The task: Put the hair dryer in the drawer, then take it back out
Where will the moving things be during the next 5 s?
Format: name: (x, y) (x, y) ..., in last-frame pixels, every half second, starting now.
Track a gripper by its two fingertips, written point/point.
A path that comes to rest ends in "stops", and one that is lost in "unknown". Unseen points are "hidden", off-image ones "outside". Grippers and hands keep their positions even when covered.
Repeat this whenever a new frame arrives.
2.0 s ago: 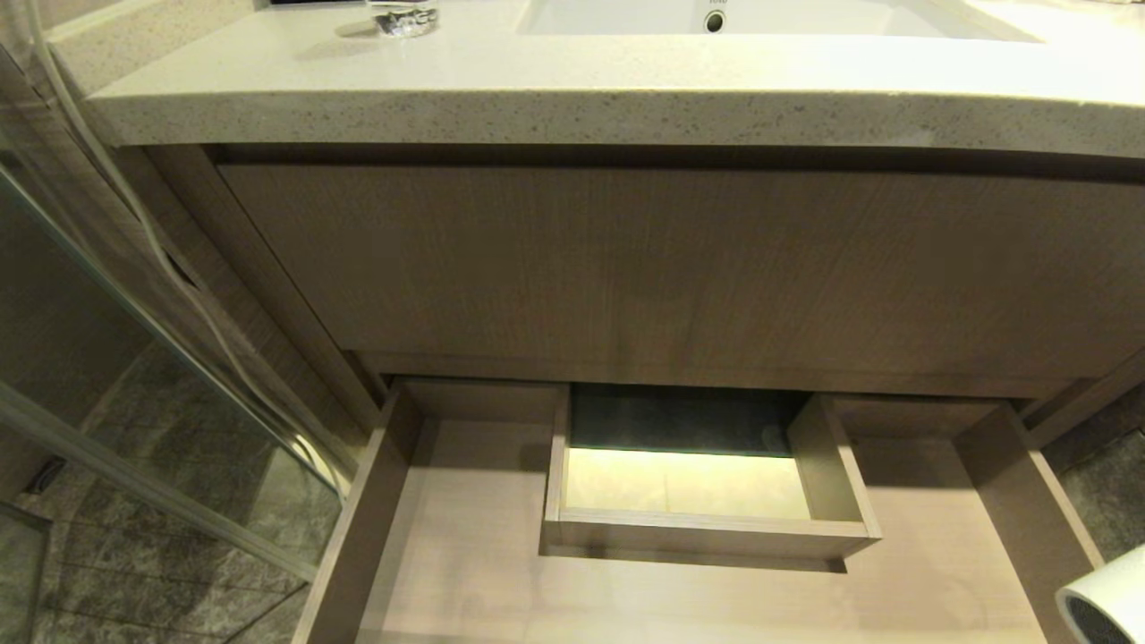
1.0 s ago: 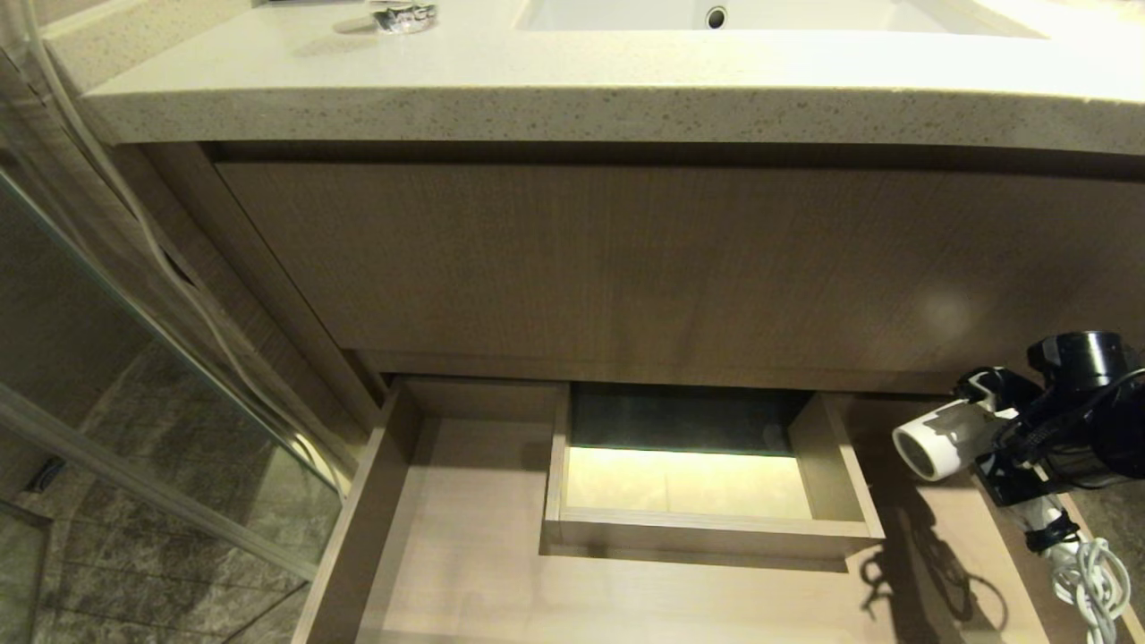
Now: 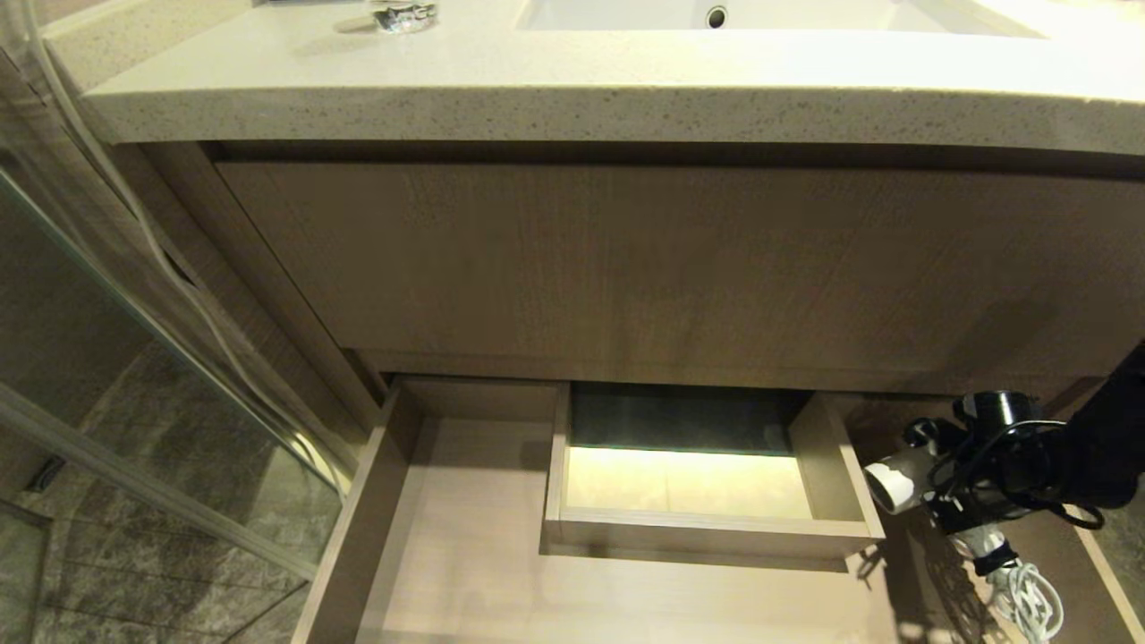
white hair dryer: (964, 528) (950, 529) (937, 529) stops
robot's right gripper: (934, 514)/(960, 506) (919, 516)/(944, 507) (910, 512)/(961, 495) (992, 423)/(994, 422) outside outside outside outside outside outside outside

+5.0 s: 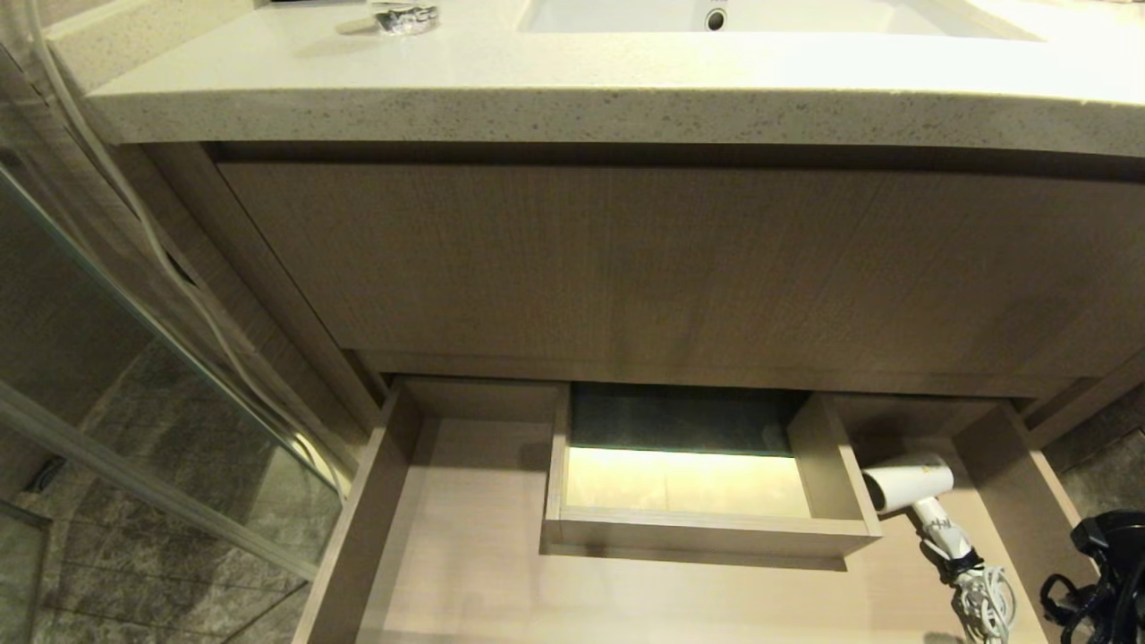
white hair dryer: (937, 529) (926, 497) (901, 433) hidden hidden hidden hidden hidden hidden hidden hidden
wooden drawer with a dark label: (701, 544) (701, 517) (701, 474) (701, 431) (701, 415) stops
robot's right gripper: outside outside (1096, 587)/(1099, 587) (1068, 507)/(1071, 507) (1091, 518)/(1094, 518) (998, 496)/(999, 494) (863, 481)/(866, 438) (806, 456)/(808, 388) (783, 431)/(789, 361) (792, 467)/(794, 391) (780, 468)/(781, 388)

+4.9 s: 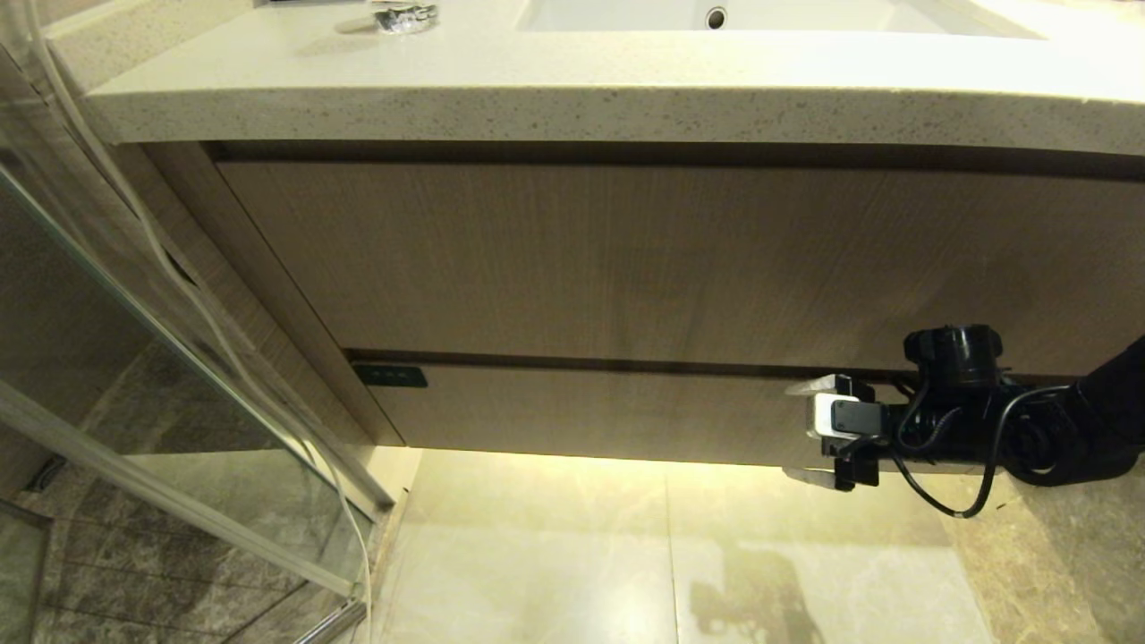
robot's right gripper: (781, 469)/(782, 389) (770, 459)/(771, 379) (767, 456)/(769, 376) (760, 453)/(762, 375) (754, 450)/(758, 375) (755, 466)/(758, 391) (761, 479)/(763, 403) (766, 484)/(768, 407) (781, 503)/(780, 423) (794, 512)/(793, 428) (791, 482)/(795, 398)

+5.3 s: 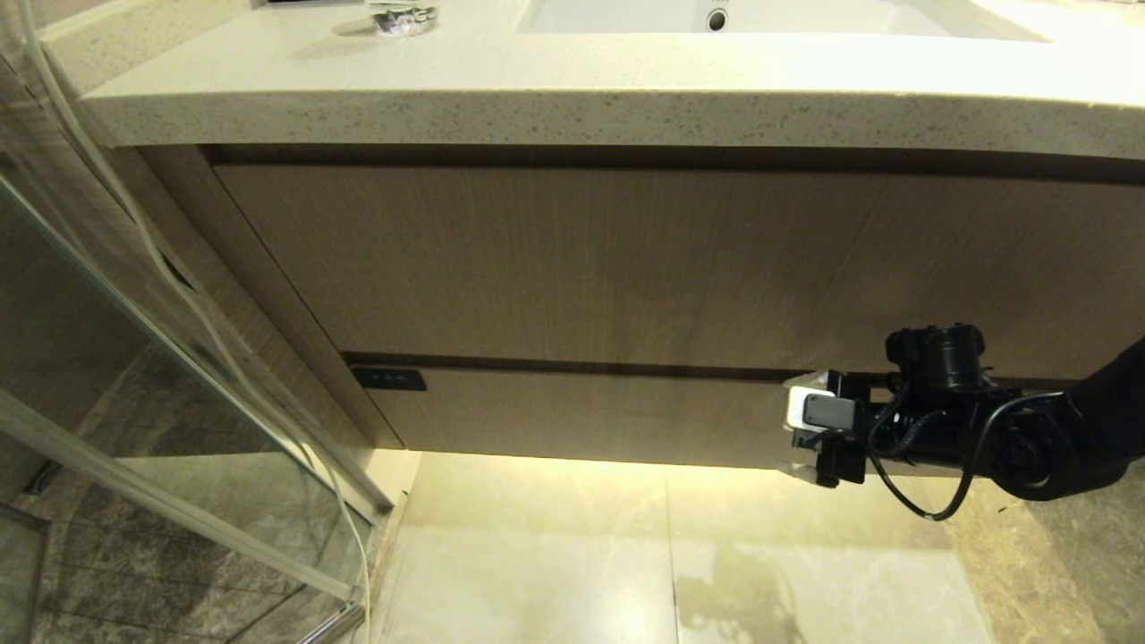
white hair dryer: hidden hidden hidden hidden hidden (886, 400) (873, 365) (869, 357) (872, 362) (875, 368) (881, 383)
wooden drawer with a dark label: (701, 411) (701, 411) (701, 413) (701, 423) (701, 455) (701, 453) (701, 434) (701, 429) (701, 432) (701, 435) (701, 443)
robot's right gripper: (774, 464)/(782, 384) (753, 452)/(763, 377) (749, 458)/(758, 385) (762, 492)/(768, 417) (780, 532)/(781, 452) (831, 517)/(832, 425) (970, 612)/(959, 480) (976, 619)/(973, 485) (943, 604)/(943, 477) (892, 566)/(897, 456) (912, 542)/(924, 461)

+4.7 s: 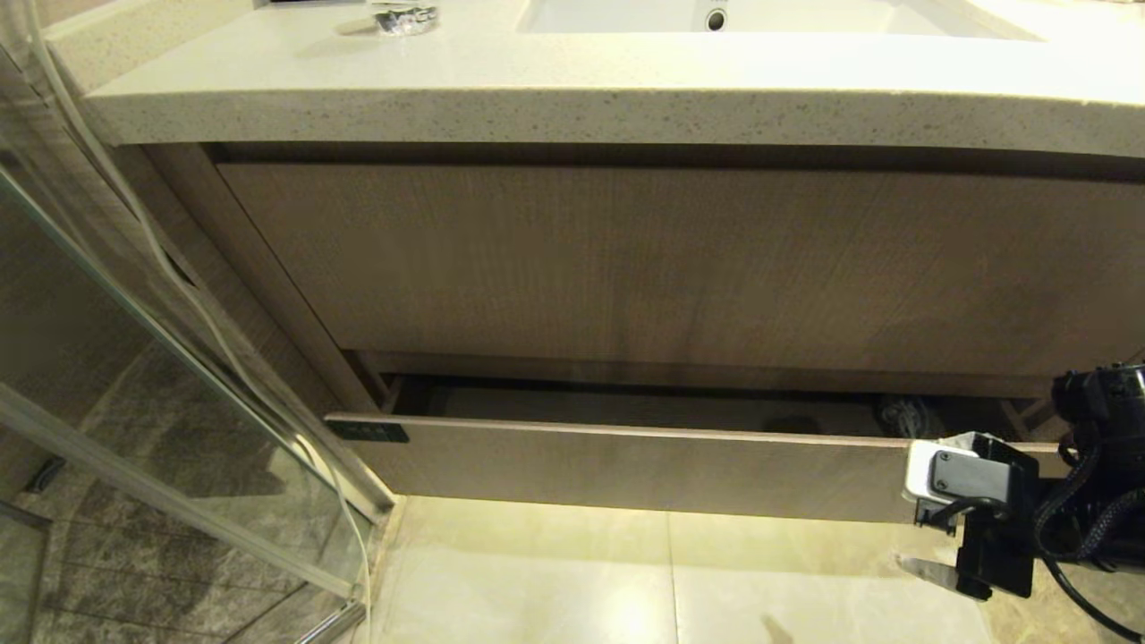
white hair dryer: (877, 370) (885, 394) (896, 424) (910, 460) (923, 490) (931, 511) (937, 529) stops
wooden drawer with a dark label: (701, 437) (701, 448) (701, 467) (701, 490) (701, 513) (701, 530) (701, 544) stops
robot's right gripper: (894, 557)/(906, 450) (944, 529)/(958, 477) (1063, 565)/(1065, 563) (1046, 550)/(1048, 549) (1033, 534)/(1035, 533) (980, 520)/(1016, 509) (937, 523)/(998, 507) (915, 533)/(981, 515) (905, 528)/(973, 510) (894, 529)/(960, 512) (882, 525)/(946, 511)

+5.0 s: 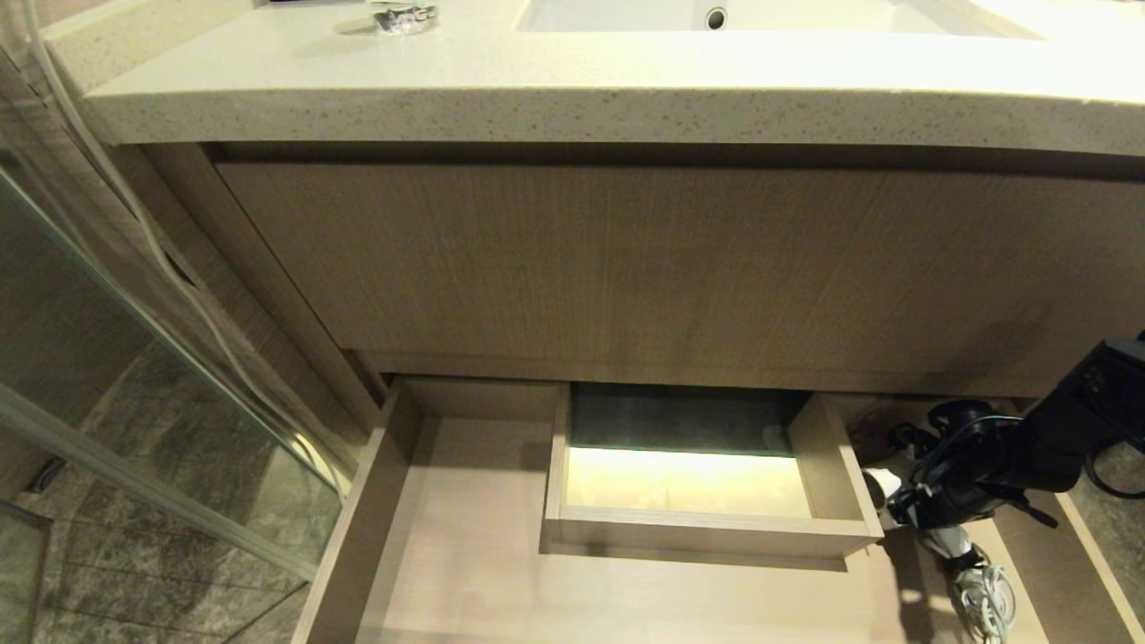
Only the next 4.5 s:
white hair dryer: (937, 529) (937, 529) (934, 531) (945, 525) (983, 536) (1070, 543) hidden hidden hidden hidden
robot's right gripper: (882, 525)/(946, 511) (899, 530)/(944, 522) (908, 529)/(934, 525) (918, 512)/(945, 507) (948, 524)/(976, 515) (1017, 540)/(1050, 526) outside outside stops

